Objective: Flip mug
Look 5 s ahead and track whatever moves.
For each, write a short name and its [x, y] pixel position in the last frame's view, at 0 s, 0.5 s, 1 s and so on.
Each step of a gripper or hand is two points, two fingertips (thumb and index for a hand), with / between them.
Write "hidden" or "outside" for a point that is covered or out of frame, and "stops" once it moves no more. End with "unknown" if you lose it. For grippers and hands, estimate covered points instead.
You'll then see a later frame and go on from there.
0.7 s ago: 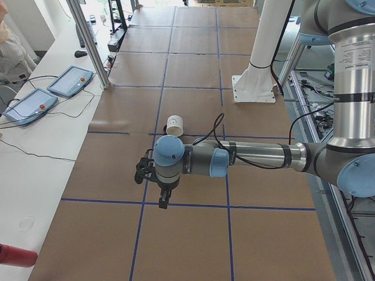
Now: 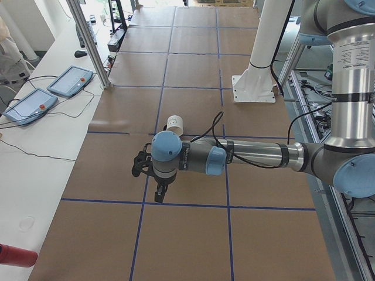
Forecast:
white mug with black handle: [174, 126] hidden hidden hidden hidden [174, 126] [171, 116] [168, 106] [168, 94] [171, 81] [175, 83]
robot gripper: [158, 203]/[159, 198] [162, 179]/[163, 176] [165, 156]/[167, 153] [168, 144]/[170, 139] [171, 139]/[173, 132] [174, 134]/[175, 124] [169, 123]/[171, 116] [164, 112]/[166, 107] [164, 97]/[166, 93] [169, 78]/[171, 76] [174, 80]/[175, 77]

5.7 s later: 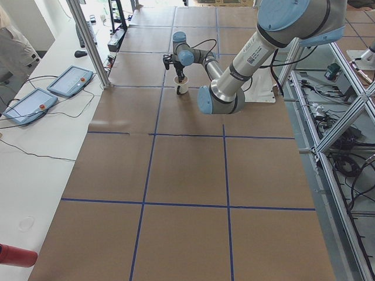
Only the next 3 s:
robot gripper: [181, 81]/[182, 78] [170, 92]/[172, 89] [156, 106]/[158, 103] [140, 158]/[145, 159] [151, 195]/[156, 197] [157, 203]/[161, 205] [158, 204]/[162, 205]
human hand on the right: outside outside [16, 2]/[19, 2] [27, 25]/[30, 28] [24, 31]/[28, 34] [19, 30]/[24, 32] [16, 29]/[22, 30]

